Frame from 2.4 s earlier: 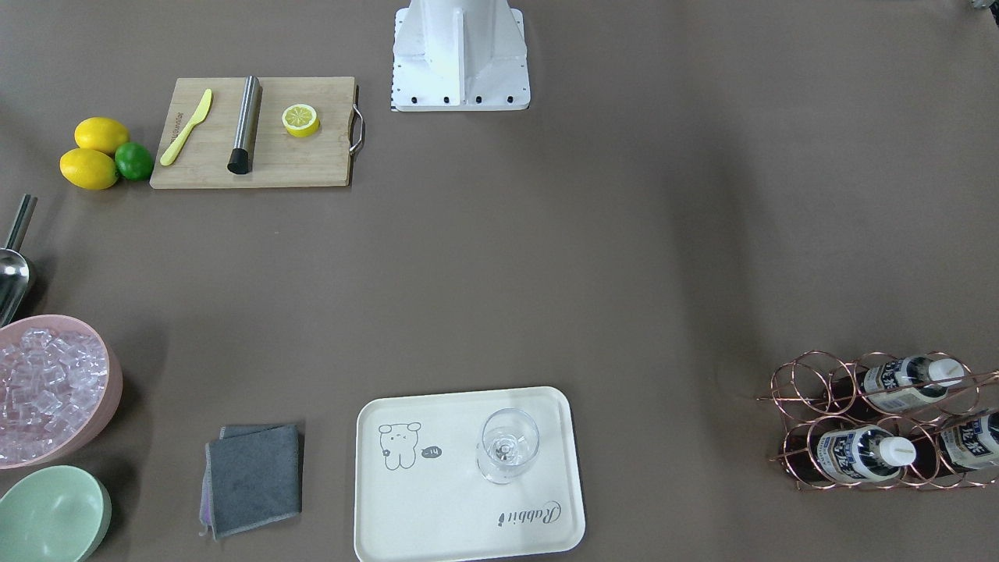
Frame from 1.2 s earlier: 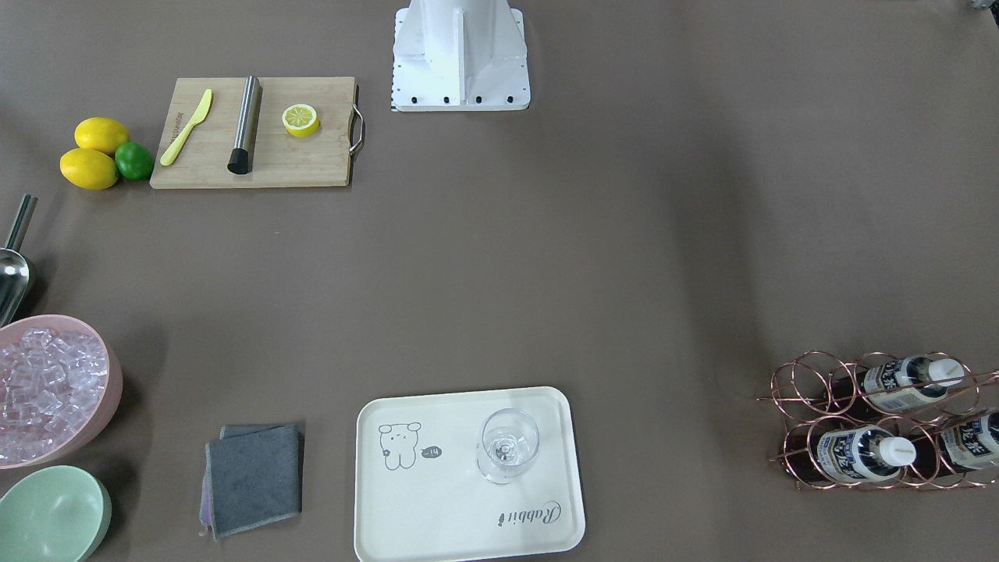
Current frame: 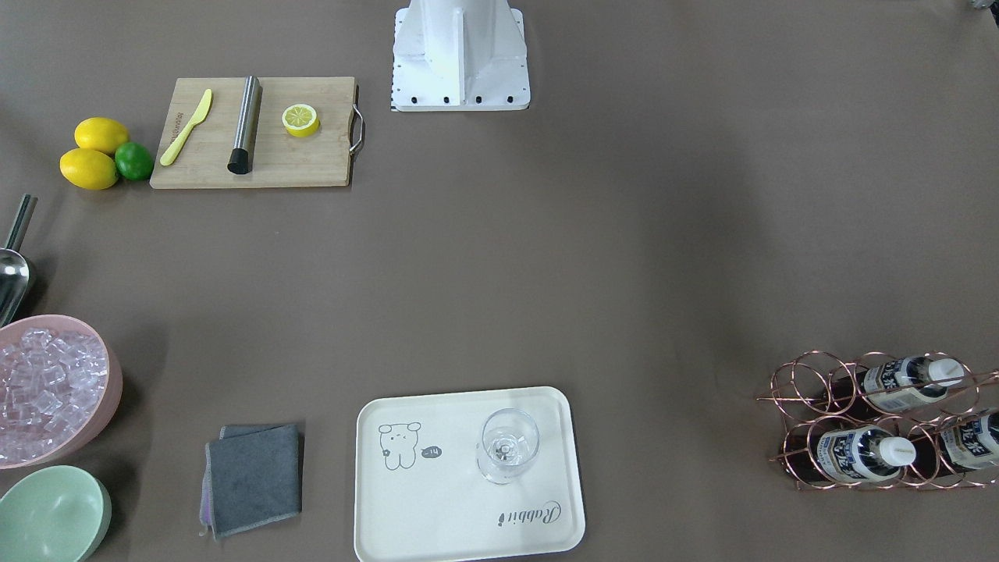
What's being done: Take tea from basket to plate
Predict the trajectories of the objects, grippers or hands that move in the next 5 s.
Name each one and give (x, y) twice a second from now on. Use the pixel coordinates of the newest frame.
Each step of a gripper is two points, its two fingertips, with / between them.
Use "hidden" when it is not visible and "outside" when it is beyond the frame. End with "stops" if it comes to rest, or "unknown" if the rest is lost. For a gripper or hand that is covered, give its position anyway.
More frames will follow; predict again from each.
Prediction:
copper wire basket: (887, 421) (887, 421) (887, 421) (887, 421) (887, 421) (887, 421) (887, 416) (890, 382) (890, 348) (821, 299) (752, 251)
tea bottle with white cap: (848, 454) (848, 454) (848, 454) (848, 454) (848, 454) (848, 454) (850, 450) (865, 420) (876, 390) (797, 341) (717, 292)
tea bottle with white cap: (896, 384) (896, 384) (896, 384) (896, 384) (896, 384) (896, 384) (897, 378) (905, 343) (910, 307) (832, 258) (753, 209)
tea bottle with white cap: (960, 446) (960, 446) (960, 446) (960, 446) (960, 446) (960, 446) (961, 441) (969, 407) (975, 373) (909, 318) (842, 264)
robot's left gripper: outside outside outside outside outside outside outside outside outside (992, 189)/(975, 171) (796, 140)/(785, 123)

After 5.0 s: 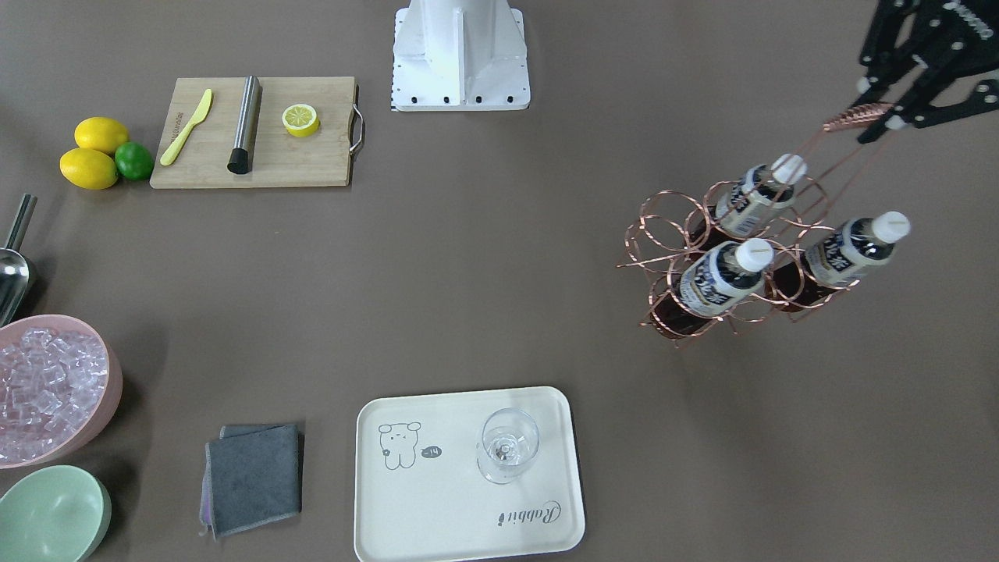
copper wire basket: (746, 247) (673, 235) (600, 223) (542, 214) (510, 209) (485, 205) stops
tea bottle with white cap: (710, 287) (633, 273) (556, 258) (495, 246) (462, 240) (437, 236) stops
tea bottle with white cap: (746, 205) (675, 196) (604, 188) (546, 181) (515, 177) (489, 174) stops
tea bottle with white cap: (837, 259) (757, 251) (678, 243) (614, 236) (581, 231) (554, 227) stops
robot's left gripper: (779, 139)/(768, 122) (637, 128)/(632, 111) (574, 138)/(570, 122) (525, 149)/(521, 132) (509, 143)/(505, 126) (503, 144)/(500, 127) (504, 146)/(501, 130) (505, 147)/(502, 131) (505, 148)/(501, 132) (506, 150)/(503, 134) (511, 153)/(508, 137)
robot's right gripper: outside outside outside outside outside outside outside outside outside (57, 224)/outside (246, 205)/(186, 188)

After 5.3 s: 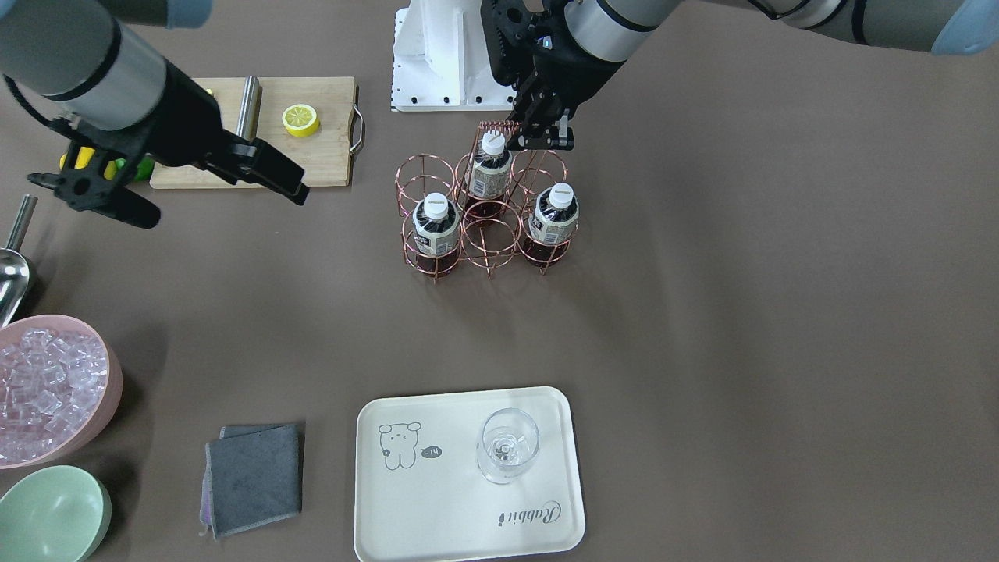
copper wire basket: (485, 206) (487, 205) (489, 205) (489, 205) (488, 205) (486, 206) (483, 208) (479, 213) (474, 217) (587, 254) (734, 299)
tea bottle with white cap: (435, 231) (436, 231) (437, 231) (437, 231) (432, 222) (422, 205) (412, 233) (400, 322) (388, 410) (393, 431) (402, 432)
tea bottle with white cap: (489, 172) (490, 171) (492, 170) (492, 170) (491, 171) (489, 172) (487, 176) (484, 182) (480, 189) (588, 222) (730, 262)
tea bottle with white cap: (551, 222) (553, 223) (554, 223) (554, 223) (553, 223) (552, 222) (551, 225) (552, 233) (552, 242) (669, 265) (821, 293)
robot's left gripper: (511, 152)/(508, 136) (509, 149)/(506, 134) (508, 149)/(505, 133) (509, 150)/(506, 134) (509, 152)/(507, 136) (509, 152)/(506, 136) (509, 151)/(506, 135) (506, 144)/(503, 128) (514, 128)/(511, 112) (606, 130)/(598, 113) (840, 181)/(822, 166)
robot's right gripper: (329, 197)/(267, 177) (425, 198)/(362, 176) (463, 222)/(403, 199) (466, 218)/(416, 198) (453, 214)/(427, 205) (442, 187)/(418, 178) (390, 143)/(364, 133) (373, 275)/(343, 262) (378, 403)/(350, 394) (385, 418)/(358, 412) (400, 411)/(373, 407)

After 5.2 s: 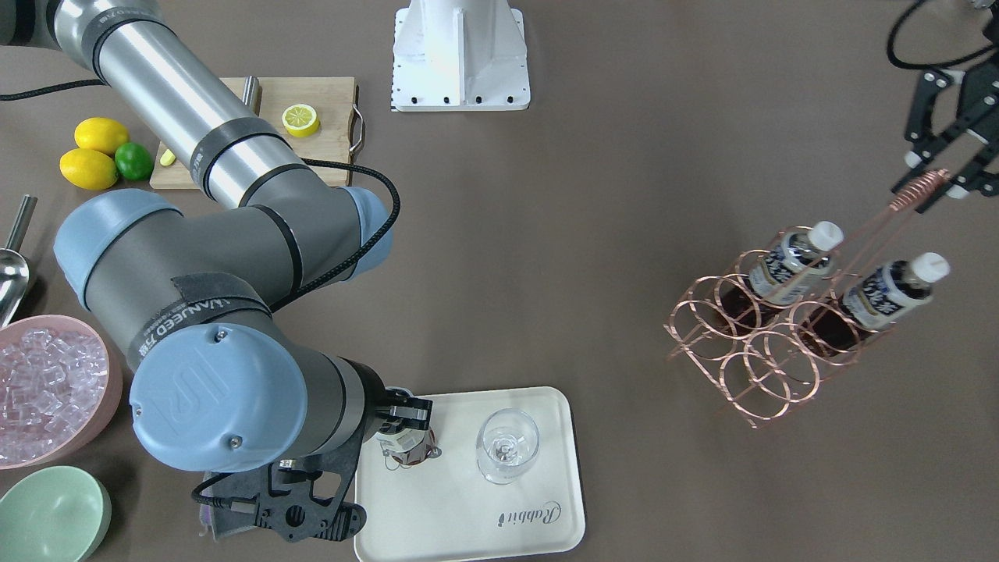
copper wire basket: (787, 315) (830, 353) (873, 390) (913, 425) (905, 424) (898, 424) stops
tea bottle with white cap: (780, 276) (834, 313) (887, 350) (936, 384) (924, 386) (913, 388) (904, 390) stops
tea bottle with white cap: (874, 303) (909, 355) (945, 407) (977, 454) (972, 453) (967, 451) stops
robot's left gripper: (917, 216)/(898, 201) outside outside outside outside outside outside outside outside outside outside
robot's right gripper: (405, 410)/(375, 405) (433, 395)/(356, 386) (307, 321)/(223, 318) (45, 237)/outside outside outside outside outside outside outside outside

